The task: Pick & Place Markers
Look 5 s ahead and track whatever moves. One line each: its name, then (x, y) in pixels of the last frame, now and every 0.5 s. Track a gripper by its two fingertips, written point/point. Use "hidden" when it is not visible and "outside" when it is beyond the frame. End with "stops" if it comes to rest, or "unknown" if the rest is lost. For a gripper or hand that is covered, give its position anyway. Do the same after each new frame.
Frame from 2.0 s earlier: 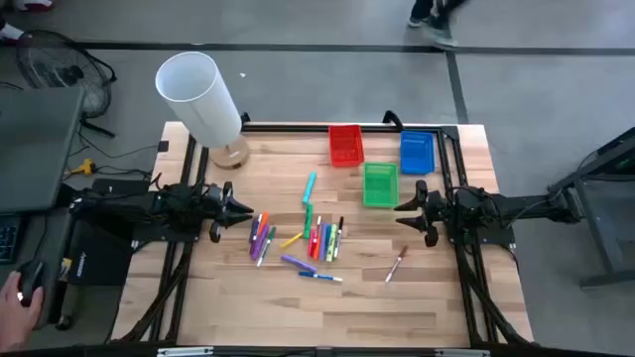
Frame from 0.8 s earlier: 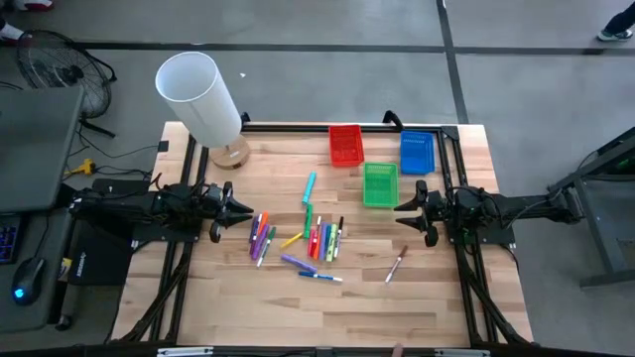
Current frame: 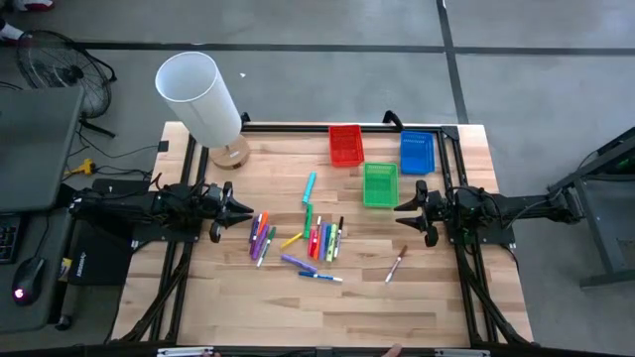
robot's right gripper: (394, 219)/(393, 210) (394, 219)/(393, 210) (394, 219)/(393, 210) (394, 219)/(393, 210) (394, 215)/(393, 206) (394, 208)/(393, 201) (394, 195)/(395, 192) (398, 177)/(402, 171) (389, 194)/(394, 187) (397, 232)/(406, 229) (401, 262)/(411, 262)

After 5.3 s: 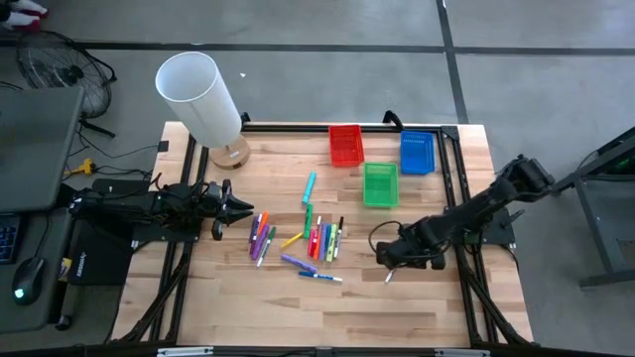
white marker with brown cap: (396, 265) (396, 265) (398, 265) (399, 265) (398, 266) (398, 263) (405, 251) (404, 237) (405, 205) (409, 174) (416, 151)
robot's right gripper: (396, 265)/(405, 266) (391, 267)/(400, 269) (395, 265)/(405, 266) (395, 265)/(404, 266) (397, 266)/(399, 266) (397, 263)/(398, 263) (403, 252)/(404, 252) (401, 237)/(402, 237) (398, 207)/(399, 207) (404, 175)/(406, 175) (415, 147)/(416, 147)

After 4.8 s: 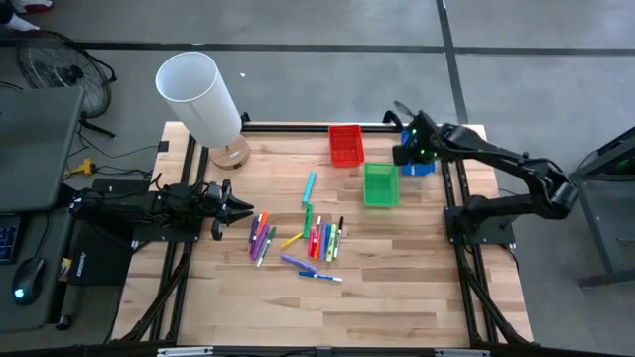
white marker with brown cap: (414, 156) (420, 144) (416, 151) (415, 153) (415, 155) (416, 157) (416, 157) hidden (416, 157) stops
robot's right gripper: (410, 157)/(411, 157) (417, 145)/(419, 145) (413, 153)/(414, 153) (411, 155)/(413, 155) (409, 154)/(414, 154) (401, 150)/(406, 150) (379, 168)/(384, 167) (364, 195)/(366, 192) (349, 226)/(350, 220) (326, 250)/(326, 244) (321, 273)/(321, 267)

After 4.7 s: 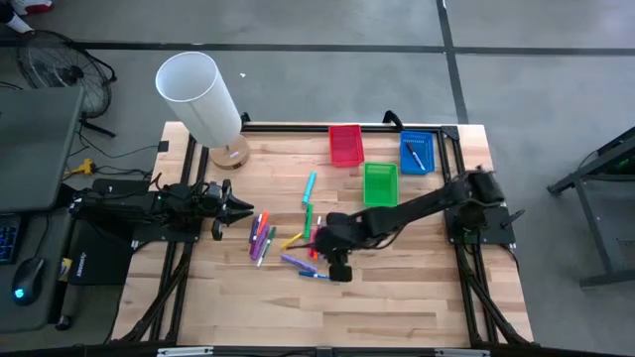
blue and white marker: (320, 277) (320, 277) (320, 277) (320, 277) (320, 277) (320, 277) hidden hidden (332, 295) (346, 295) (360, 297)
robot's right gripper: (323, 258)/(323, 252) (326, 276)/(326, 269) (330, 279)/(330, 273) (331, 278)/(332, 271) (330, 280)/(330, 274) (329, 282)/(330, 276) (341, 276)/(341, 275) (353, 280)/(353, 279) (367, 271)/(367, 271) (359, 273)/(359, 273) (363, 276)/(364, 274)

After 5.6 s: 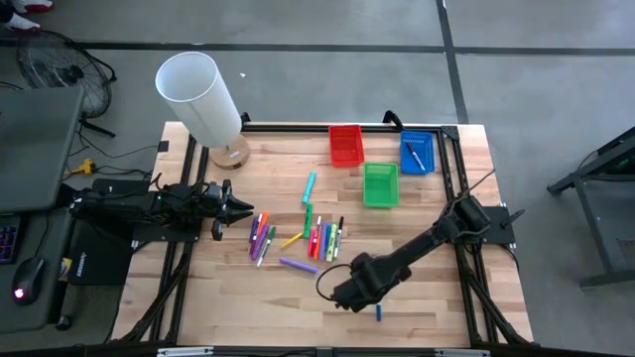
blue and white marker: (377, 298) (380, 299) (382, 300) (383, 300) (383, 300) hidden hidden hidden (398, 149) (410, 135) (412, 140)
robot's right gripper: (374, 290)/(385, 282) (378, 301)/(389, 296) (379, 298)/(387, 295) (384, 297)/(385, 296) (383, 295)/(384, 295) (370, 276)/(370, 275) (368, 244)/(369, 243) (375, 196)/(375, 195) (395, 152)/(396, 152) (409, 128)/(410, 128) (411, 137)/(412, 136)

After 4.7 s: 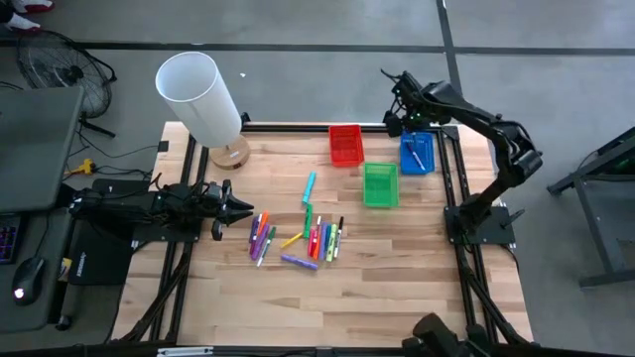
blue and white marker: (413, 134) (412, 145) (411, 147) stops
robot's right gripper: (410, 129)/(411, 128) (416, 143)/(417, 142) (422, 157)/(423, 156) (415, 155)/(418, 153) (414, 156)/(421, 152) (398, 153)/(405, 149) (378, 183)/(384, 178) (352, 210)/(360, 207) (343, 233)/(351, 230) (338, 237)/(345, 234) (336, 237)/(343, 234)

